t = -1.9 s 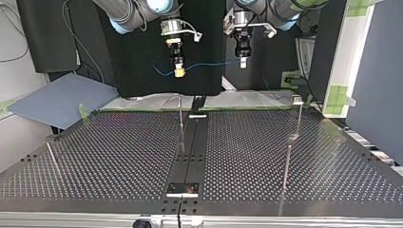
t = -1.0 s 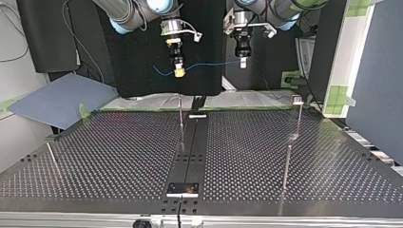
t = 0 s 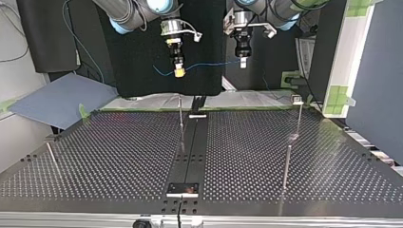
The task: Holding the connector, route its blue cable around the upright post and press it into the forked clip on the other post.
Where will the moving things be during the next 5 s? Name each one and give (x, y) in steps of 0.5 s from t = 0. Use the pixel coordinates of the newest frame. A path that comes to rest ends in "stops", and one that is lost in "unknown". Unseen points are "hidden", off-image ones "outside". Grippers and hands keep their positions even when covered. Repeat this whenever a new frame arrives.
blue cable with connector: (220, 64) (220, 64) (220, 64) (220, 64) (220, 64) (221, 64) (222, 63) (222, 64) (222, 66) (222, 68) (224, 79)
robot's left gripper: (243, 66) (243, 66) (243, 66) (243, 66) (243, 66) (243, 66) (243, 66) (238, 67) (237, 67) (239, 71) (245, 77)
robot's right gripper: (180, 72) (180, 72) (180, 72) (180, 72) (180, 72) (181, 71) (182, 69) (182, 69) (182, 69) (183, 76) (178, 93)

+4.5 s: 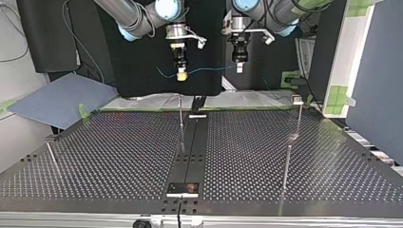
blue cable with connector: (222, 68) (224, 79) (226, 90) (228, 101) (241, 110) (253, 125) (259, 139) (259, 150) (256, 157) (251, 156) (250, 150)
robot's left gripper: (239, 71) (245, 77) (256, 86) (270, 99) (295, 115) (329, 140) (343, 171) (348, 182) (333, 180) (311, 170) (304, 167)
robot's right gripper: (183, 76) (178, 93) (181, 107) (184, 114) (188, 121) (194, 130) (197, 141) (192, 149) (193, 147) (193, 144) (196, 132)

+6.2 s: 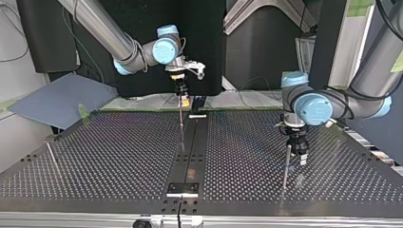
blue cable with connector: (247, 131) (244, 126) (243, 123) (242, 122) (241, 120) (240, 118) (239, 116) stops
robot's right gripper: (186, 100) (182, 92) (179, 81) (171, 75) (167, 70) (163, 63) (157, 65) (151, 74) (149, 83) (149, 88) (146, 85)

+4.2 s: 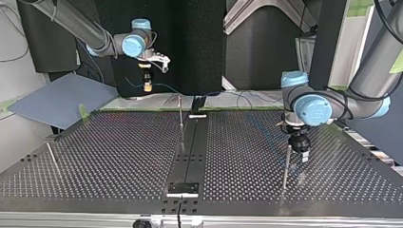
robot's left gripper: (301, 155) (302, 155) (300, 154) (293, 154) (289, 150) (304, 134) (316, 119) (338, 125) (338, 127) (320, 109) (292, 102)

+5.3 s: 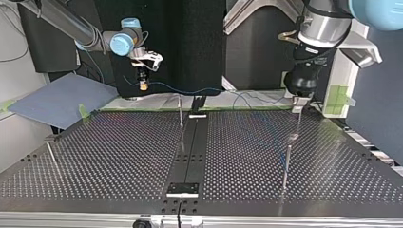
robot's left gripper: (294, 102) (304, 102) (310, 108) (314, 107) (318, 104) (317, 106) (289, 106) (274, 101) (270, 113) (269, 129) (275, 138)

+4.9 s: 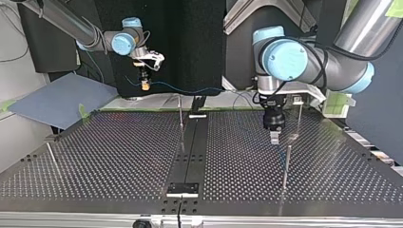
robot's left gripper: (276, 137) (274, 141) (281, 138) (278, 136) (279, 134) (274, 133) (267, 128) (257, 120) (254, 114) (252, 110) (249, 104)

